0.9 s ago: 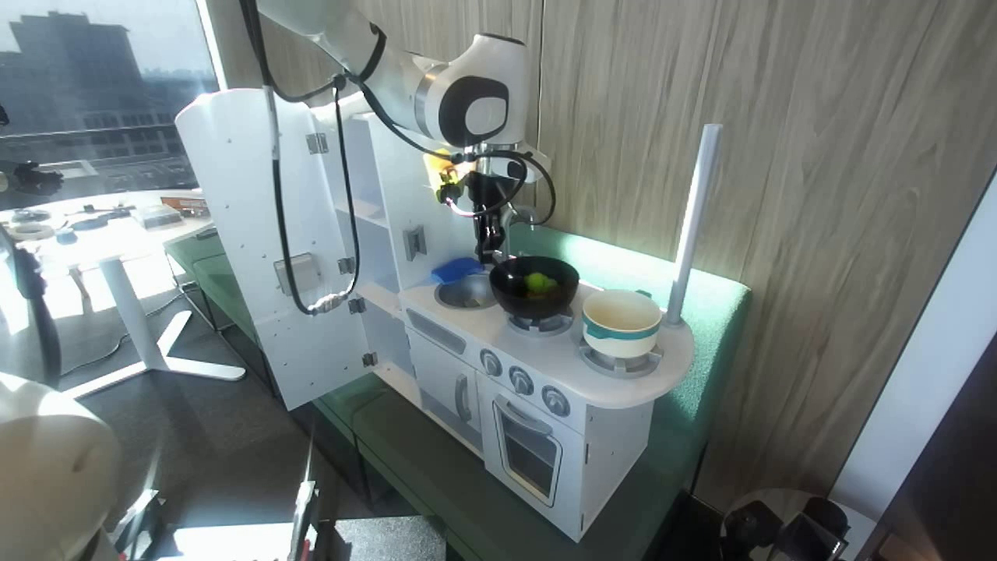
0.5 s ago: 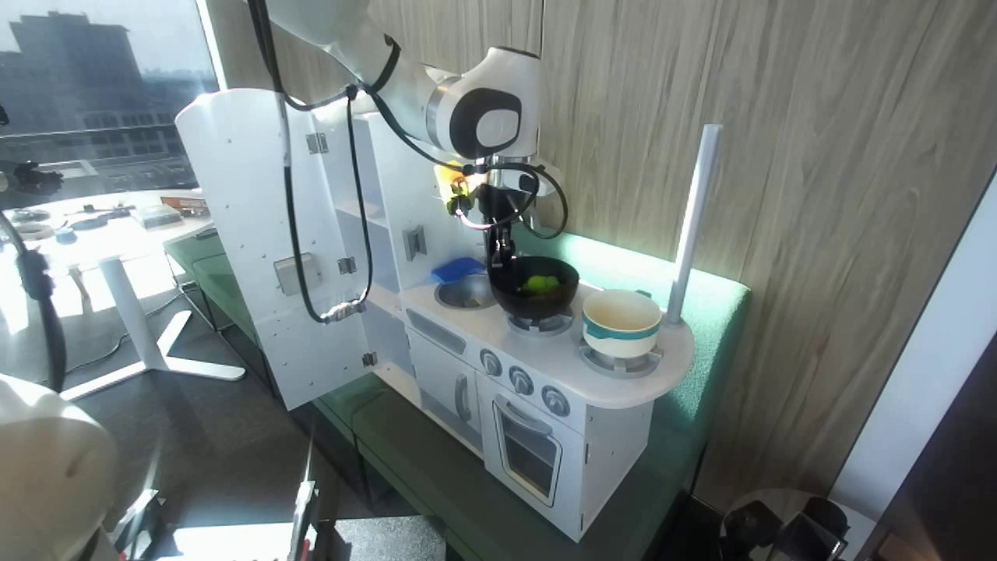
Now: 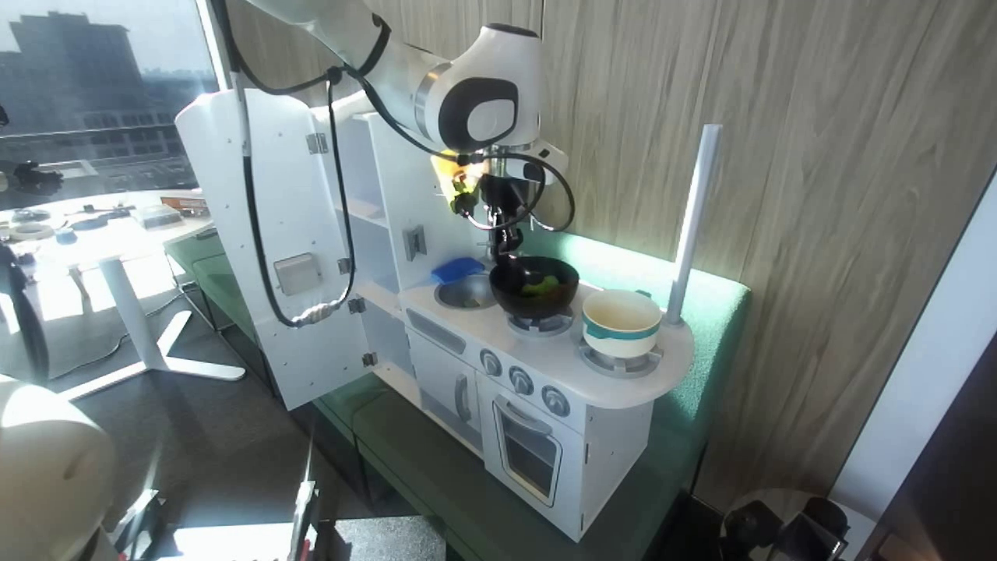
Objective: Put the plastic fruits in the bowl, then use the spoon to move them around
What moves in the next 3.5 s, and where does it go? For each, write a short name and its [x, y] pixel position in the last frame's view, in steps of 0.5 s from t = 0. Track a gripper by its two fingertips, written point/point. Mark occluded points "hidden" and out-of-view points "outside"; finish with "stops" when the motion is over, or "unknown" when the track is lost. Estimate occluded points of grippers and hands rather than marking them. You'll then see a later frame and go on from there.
metal spoon: [516, 273] [492, 245] [453, 244] [453, 263] [458, 284] [456, 292] stops
gripper: [502, 263]/[501, 261] [479, 242]/[478, 239] [432, 239]/[430, 237] [441, 260]/[440, 258] [451, 283]/[449, 281] [451, 294]/[449, 292] [458, 306]/[445, 291] [459, 285]/[438, 260]

